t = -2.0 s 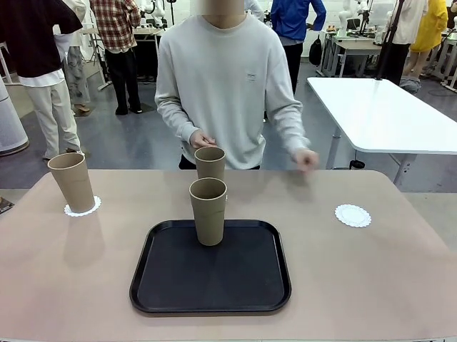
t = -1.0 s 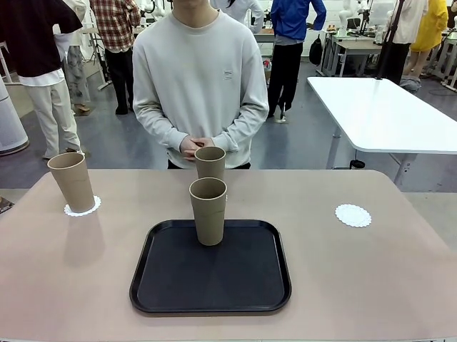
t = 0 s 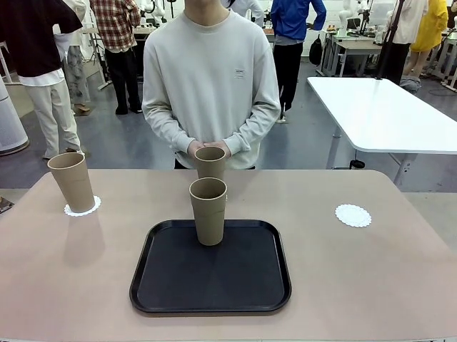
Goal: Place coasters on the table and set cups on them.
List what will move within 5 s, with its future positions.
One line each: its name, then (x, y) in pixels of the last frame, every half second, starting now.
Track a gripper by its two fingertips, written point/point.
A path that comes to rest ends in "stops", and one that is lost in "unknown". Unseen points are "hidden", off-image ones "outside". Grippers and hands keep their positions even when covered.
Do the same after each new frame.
robot's right gripper: outside (427, 144)/(409, 117) (337, 174)/(316, 168) (336, 202)/(321, 208) (336, 199)/(321, 205) (281, 173)/(279, 189) (266, 180)/(276, 196) (266, 183)/(275, 198) (260, 181)/(267, 200) (247, 195)/(253, 215) (237, 203)/(244, 222)

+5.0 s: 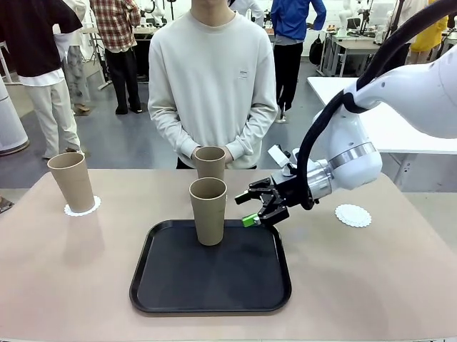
tall brown cup: (208, 211) (208, 211) (208, 211) (208, 211) (208, 211) (208, 211) (208, 211) (206, 211) (205, 210) (212, 180) (220, 153)
robot's right gripper: (237, 203)/(244, 222) (228, 200)/(234, 219) (229, 200)/(234, 219) (224, 207)/(226, 226) (219, 207)/(222, 226) (214, 207)/(218, 227) (210, 208)/(215, 228) (198, 213)/(201, 226) (197, 215)/(200, 225) (207, 174)/(208, 194) (214, 154)/(212, 173)

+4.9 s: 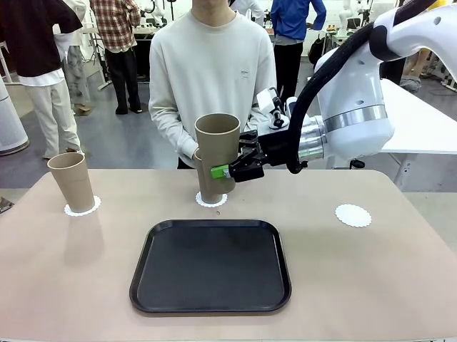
tall brown cup: (218, 152) (229, 155) (333, 136) (383, 136) (395, 142) (390, 149) (381, 157) (373, 167) (372, 173) (370, 174) (366, 179)
robot's right gripper: (214, 154)/(212, 173) (225, 156)/(225, 176) (324, 137)/(323, 154) (381, 137)/(377, 151) (387, 140)/(381, 154) (387, 141)/(381, 154) (374, 159)/(368, 170) (359, 169)/(355, 182) (363, 175)/(362, 187) (361, 175)/(360, 187) (356, 179)/(356, 194)

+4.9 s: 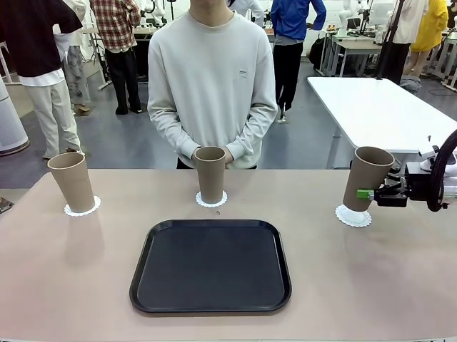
tall brown cup: (366, 178) (365, 183) (363, 187) (363, 187) (362, 190) (362, 190) (363, 191) (363, 191) (364, 191) stops
robot's right gripper: (357, 178)/(357, 193) (356, 183)/(356, 198) (354, 187)/(354, 202) (355, 187)/(354, 202) (354, 189)/(353, 203) (355, 189)/(354, 204) (355, 190)/(354, 205) (355, 190)/(354, 205) (357, 190)/(356, 205) (362, 190)/(361, 205) (365, 192)/(364, 207)

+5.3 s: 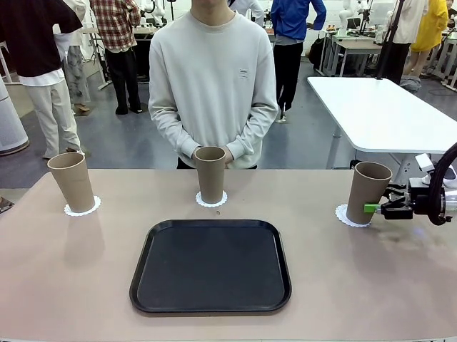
robot's right gripper: (365, 193)/(364, 207) (368, 194)/(368, 208) (380, 195)/(380, 210) (398, 190)/(395, 204) (420, 175)/(411, 188) (411, 165)/(402, 177) (415, 168)/(406, 180) (416, 168)/(407, 180) outside outside outside

